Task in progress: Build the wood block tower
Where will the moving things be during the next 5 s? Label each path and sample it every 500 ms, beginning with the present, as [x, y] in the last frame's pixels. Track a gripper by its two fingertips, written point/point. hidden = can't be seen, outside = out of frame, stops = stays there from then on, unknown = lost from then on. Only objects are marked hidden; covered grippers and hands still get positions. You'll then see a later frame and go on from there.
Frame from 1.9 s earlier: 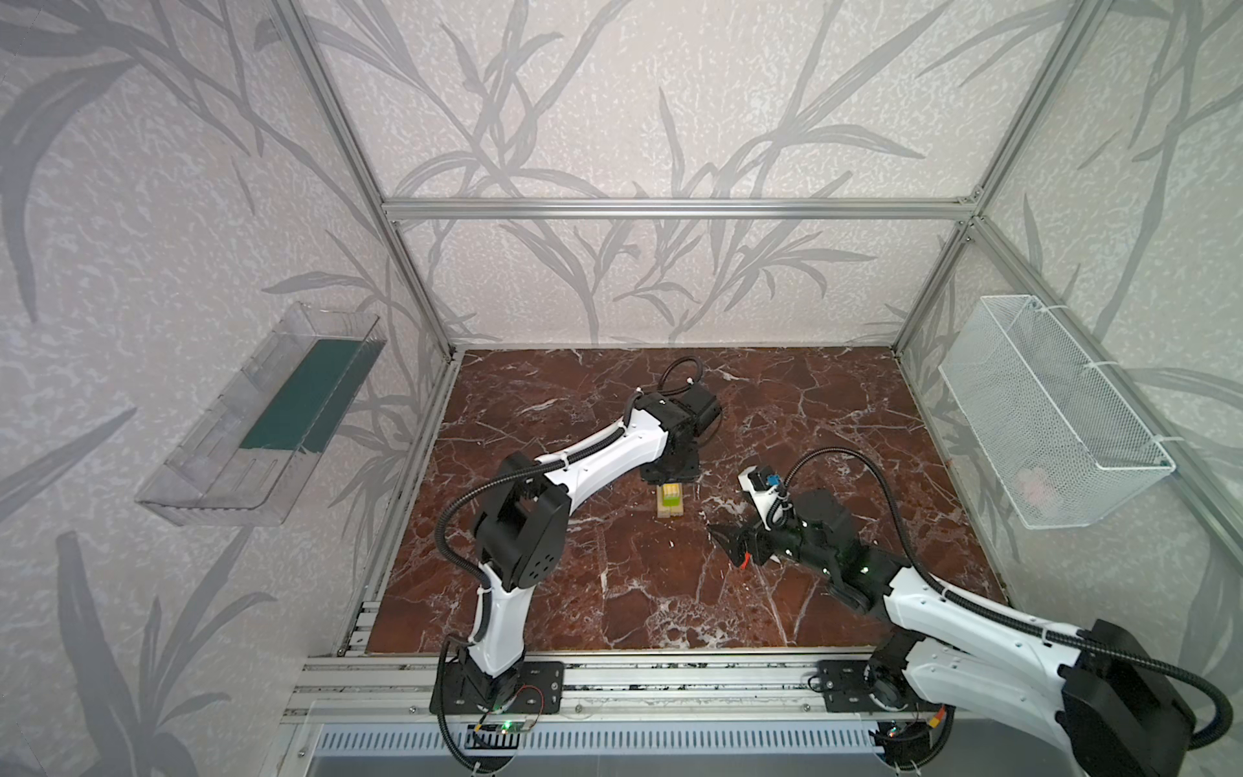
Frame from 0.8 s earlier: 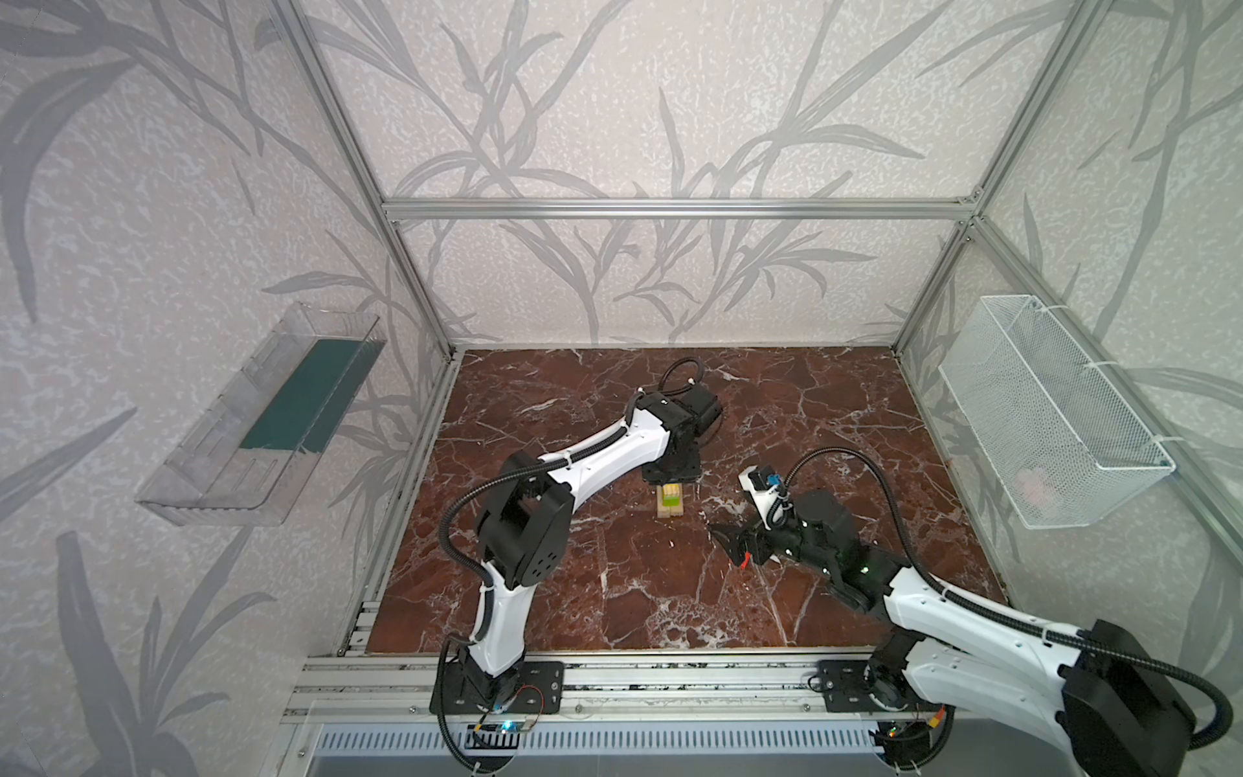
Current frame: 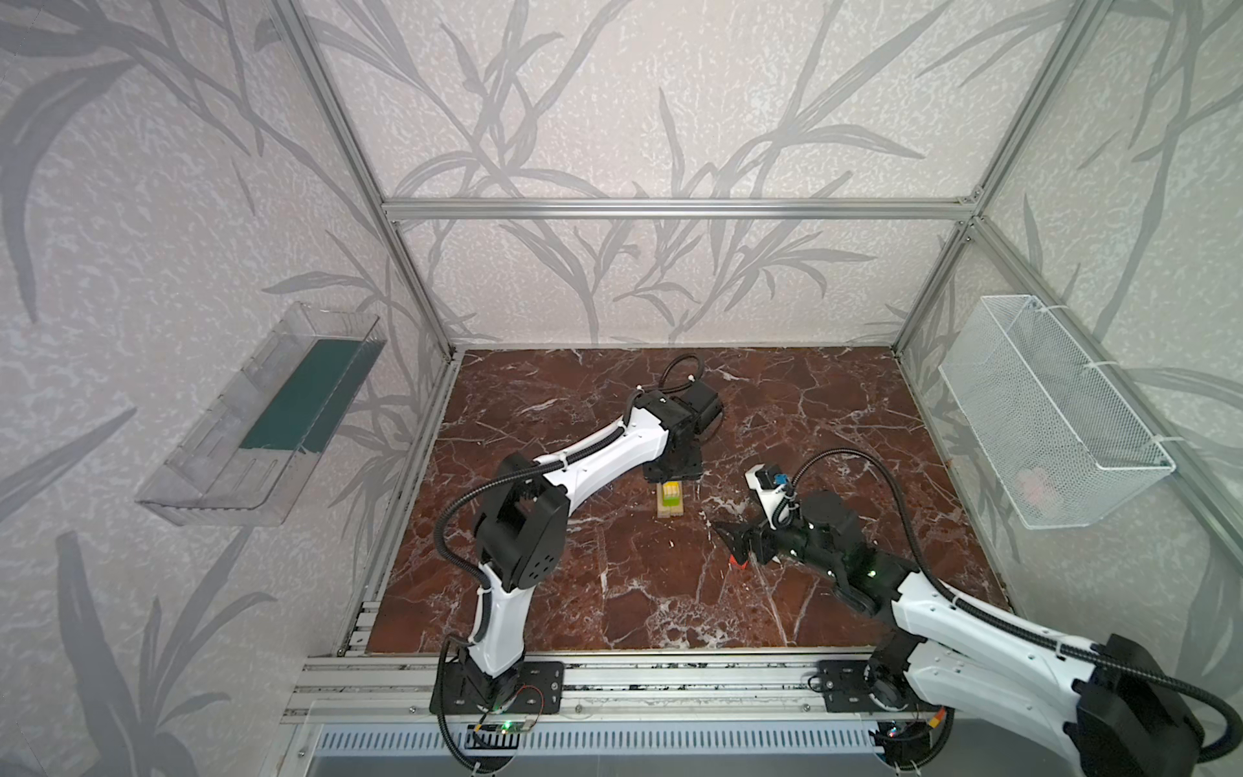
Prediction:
robot's left gripper: [663, 476]/[688, 474] [689, 503]/[720, 505] [712, 541]/[740, 551] [729, 552]/[758, 564] [729, 553]/[755, 563] [725, 552]/[746, 558] [726, 556]/[745, 559] [731, 557]/[744, 559] [725, 545]/[738, 547] [694, 504]/[708, 505] [663, 475]/[675, 475]
robot's right gripper: [714, 523]/[749, 494] [748, 538]/[788, 526] [787, 578]/[830, 584] [794, 586]/[838, 596] [792, 585]/[836, 595] [791, 583]/[834, 592] [788, 581]/[831, 589] [787, 581]/[831, 589] [785, 579]/[828, 584] [765, 552]/[807, 549] [722, 538]/[756, 521]

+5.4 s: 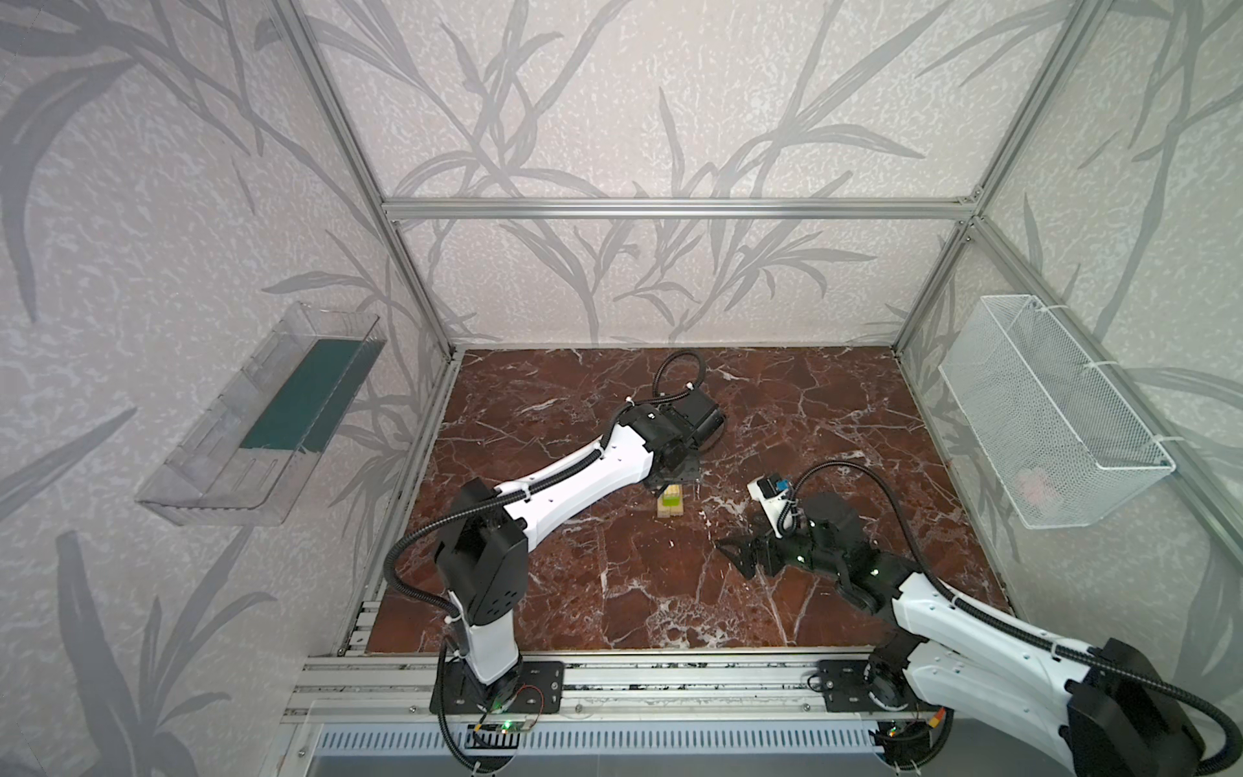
robot's left gripper: [663, 470]/[675, 469] [668, 468]/[679, 466] [669, 467]/[681, 466] [668, 469]/[680, 468] [665, 469]/[680, 468] [663, 470]/[682, 468] [662, 473]/[680, 472] [664, 473]/[680, 472] [656, 466]/[688, 463] [616, 476]/[668, 474] [602, 498]/[653, 499]
robot's right gripper: [716, 544]/[747, 518] [716, 537]/[747, 511] [716, 536]/[748, 510] [717, 535]/[749, 509] [718, 533]/[750, 507] [718, 532]/[751, 507] [718, 532]/[752, 506] [719, 532]/[752, 506] [720, 530]/[755, 505] [733, 504]/[776, 492] [747, 503]/[790, 500]

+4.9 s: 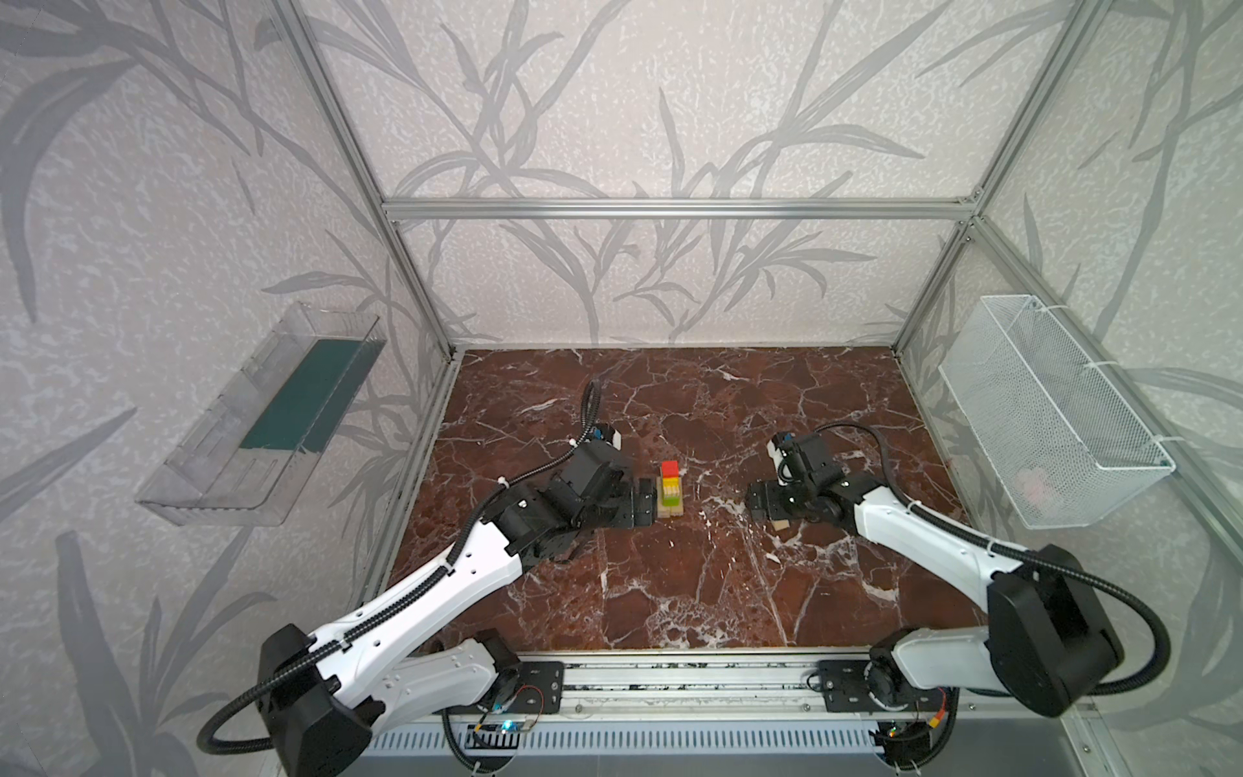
natural wood triangular block: [779, 519] hidden hidden hidden hidden hidden hidden hidden hidden [695, 476] [683, 468]
robot's left gripper: [604, 494]/[656, 495] [598, 503]/[649, 504] [599, 503]/[649, 504] [601, 503]/[651, 503] [602, 504]/[653, 505] [603, 505]/[653, 506] [603, 505]/[653, 506] [603, 505]/[653, 506] [602, 504]/[653, 506] [587, 505]/[638, 506] [567, 515]/[619, 517]
robot's right gripper: [746, 502]/[790, 498] [752, 516]/[789, 512] [744, 523]/[771, 517] [734, 524]/[761, 515] [730, 532]/[752, 523] [722, 559]/[745, 549] [723, 549]/[742, 543] [729, 551]/[747, 546] [726, 543]/[742, 538] [709, 496]/[722, 486] [667, 474]/[675, 460]

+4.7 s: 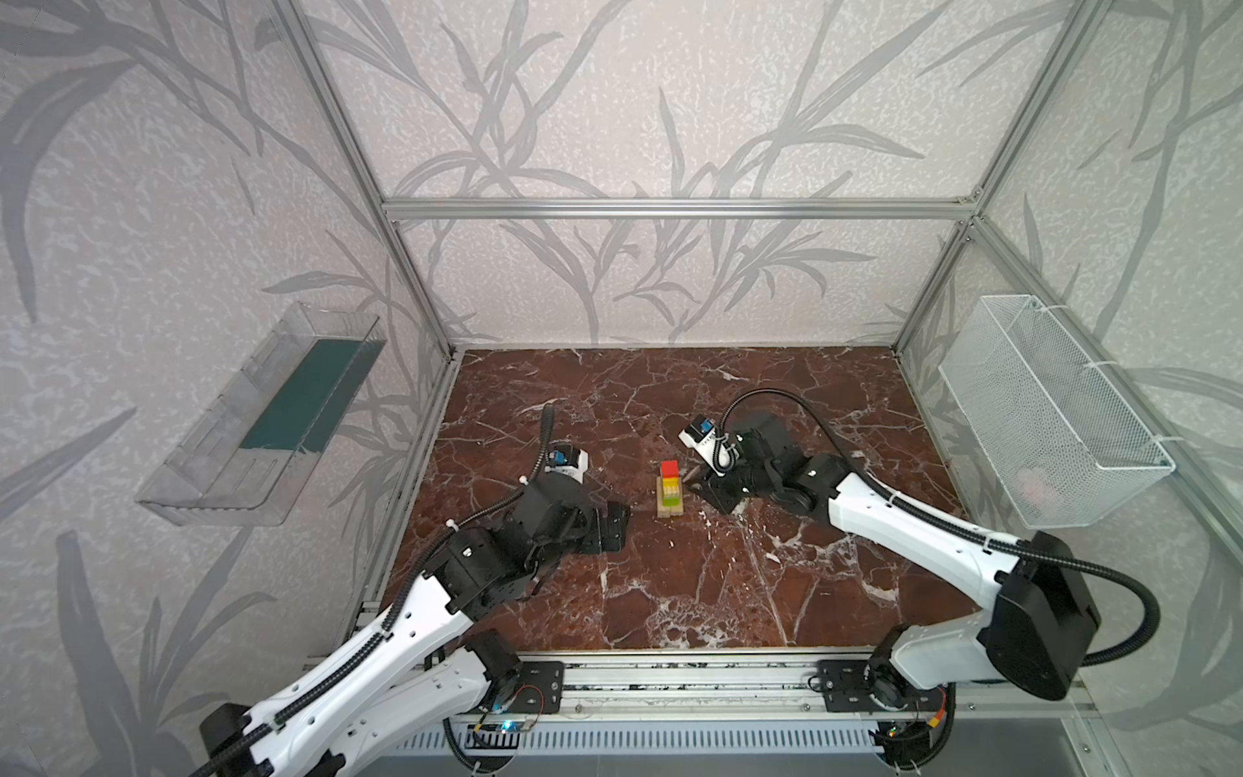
natural wood triangular block: [695, 476] [672, 460] stops
robot's right gripper: [686, 486]/[696, 474] [664, 471]/[670, 456] stops

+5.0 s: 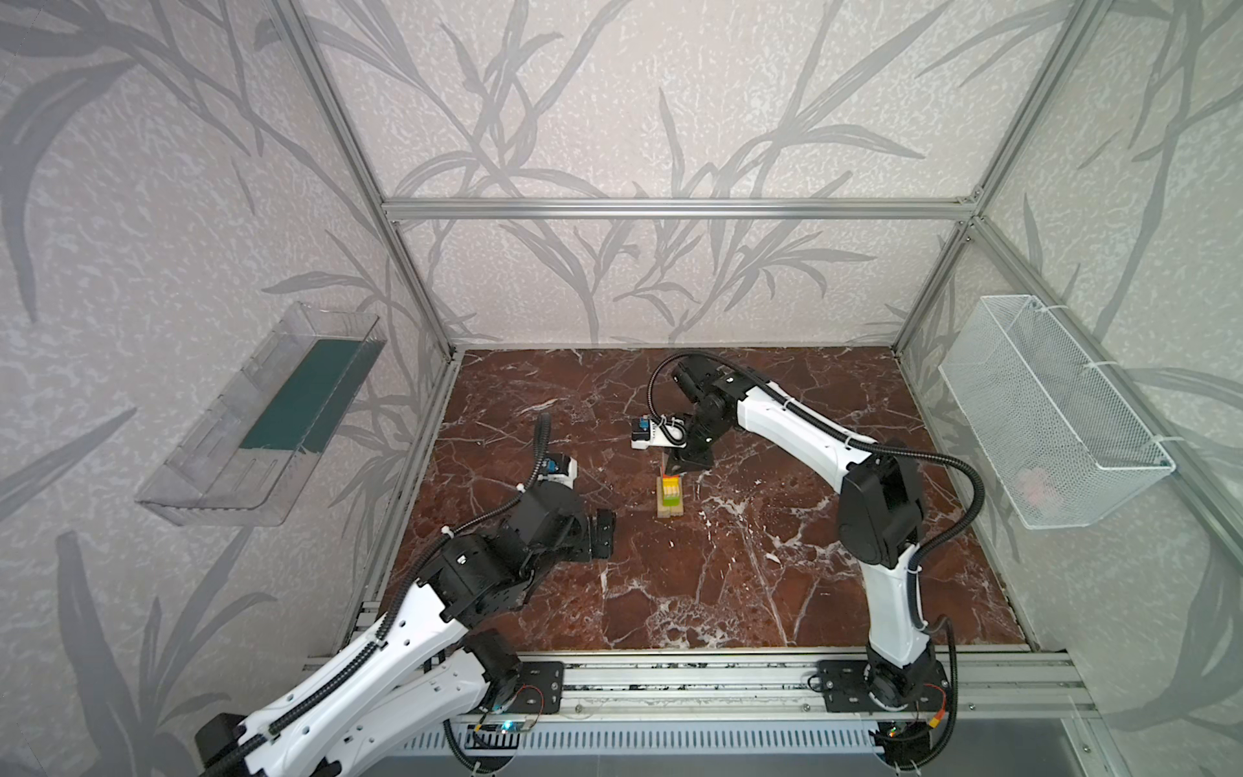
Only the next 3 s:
robot's left gripper: [561, 516]/[614, 518] [561, 516]/[614, 517] [561, 515]/[615, 517] [533, 483]/[586, 471] [450, 483]/[498, 460] [479, 471]/[526, 459] [476, 460]/[523, 447]
robot's right gripper: [667, 475]/[666, 458] [667, 480]/[665, 459] [670, 478]/[669, 438] [739, 439]/[780, 407] [823, 478]/[874, 481] [799, 463]/[846, 459] [795, 456]/[842, 450]

